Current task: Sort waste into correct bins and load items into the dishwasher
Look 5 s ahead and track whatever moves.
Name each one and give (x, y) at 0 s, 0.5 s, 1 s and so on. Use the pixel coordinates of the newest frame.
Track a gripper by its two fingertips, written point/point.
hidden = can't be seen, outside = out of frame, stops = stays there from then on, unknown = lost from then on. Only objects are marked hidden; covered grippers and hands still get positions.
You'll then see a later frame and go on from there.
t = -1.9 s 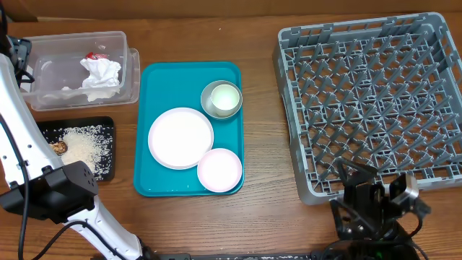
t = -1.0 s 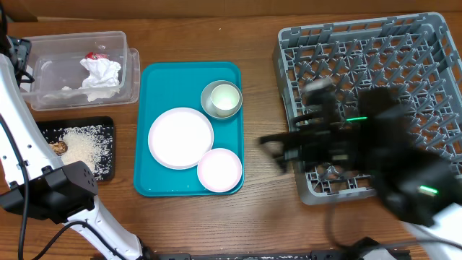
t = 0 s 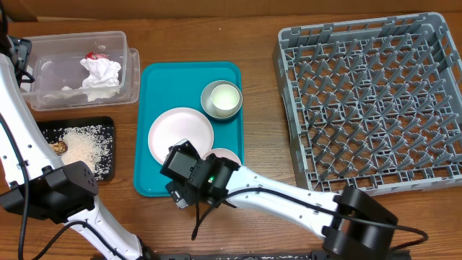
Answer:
small pink bowl: (219, 170) (221, 170) (221, 170) hidden hidden (315, 71) (405, 40) (396, 56) (400, 69) (410, 82) (422, 110)
robot's right gripper: (180, 197)/(209, 176) (193, 191)/(208, 182) (197, 187)/(204, 183) (202, 186)/(204, 185) (199, 177)/(199, 177) (292, 59)/(292, 59) (393, 29)/(393, 29) (388, 42)/(388, 42) (395, 56)/(395, 56) (414, 66)/(414, 69) (435, 101)/(436, 102)

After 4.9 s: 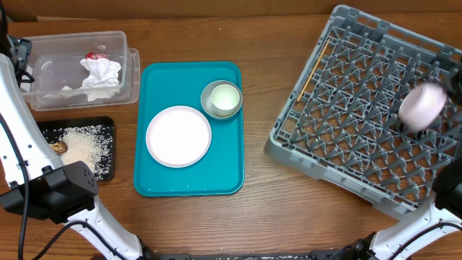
small pink bowl: (422, 106) (421, 125) (420, 129) (420, 129) (422, 126) (424, 122) (424, 121) (424, 121) (418, 123) (417, 120) (417, 118)
robot's right gripper: (435, 90)/(436, 92) (448, 111)/(449, 112) (336, 69)/(363, 84) (260, 103)/(275, 104) (253, 131)/(265, 132) (277, 145)/(277, 145) (284, 117)/(307, 122) (276, 142)/(293, 145) (264, 159)/(272, 158) (281, 183)/(287, 182) (287, 186)/(305, 184)

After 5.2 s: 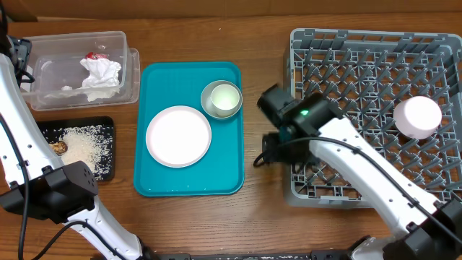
robot's right gripper: (269, 161)/(299, 161) (275, 144)/(298, 145) (282, 157)/(301, 158) (294, 178)/(305, 179) (292, 172)/(307, 172) (233, 95)/(257, 92) (206, 107)/(222, 102) (204, 114)/(218, 108) (209, 114)/(220, 109) (213, 113)/(218, 111) (216, 113)/(216, 112)

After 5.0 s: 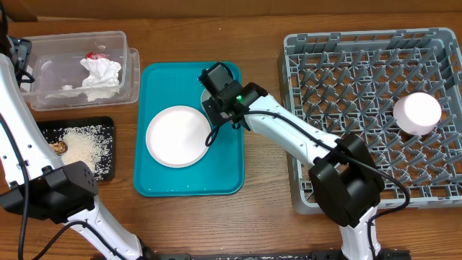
white cup: hidden hidden (342, 57) (365, 65) (356, 87) (354, 91) (355, 90) (359, 91) (366, 100) stops
robot's right gripper: (216, 113)/(216, 113) (238, 75)/(238, 75) (346, 43)/(346, 43) (384, 65)/(384, 66) (362, 81)/(362, 81) (358, 85)/(358, 86) (360, 87)/(360, 87) (366, 90)/(366, 90) (380, 108)/(380, 111) (380, 86)/(380, 86) (350, 90)/(350, 90)

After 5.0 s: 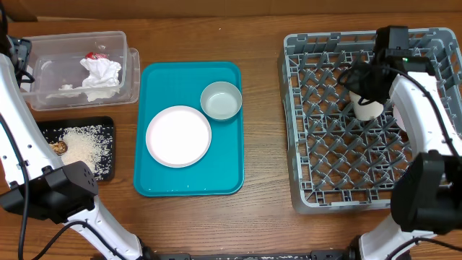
robot's right gripper: (351, 92)/(351, 92) (369, 100)/(369, 100) (376, 89)/(376, 89) (373, 105)/(373, 105) (376, 95)/(376, 95) (370, 95)/(370, 96) (376, 105)/(376, 105) (362, 85)/(366, 88) (232, 78)/(260, 77) (194, 118)/(217, 109) (201, 127)/(216, 120)

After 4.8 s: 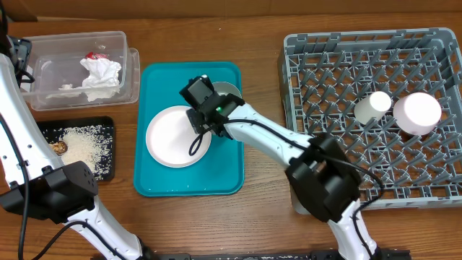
grey bowl: (221, 100) (222, 101) (222, 102) hidden (420, 91) (388, 95) (377, 123) (379, 126) (378, 126) (382, 131) (387, 144)
robot's right gripper: (197, 125)/(216, 116) (207, 127)/(217, 123) (209, 120)/(209, 119) (243, 75)/(243, 75) (390, 72)/(390, 72) (376, 92)/(377, 92) (370, 120)/(370, 120) (381, 118)/(381, 118) (374, 124)/(374, 124) (377, 127)/(377, 128) (399, 141)/(402, 148)

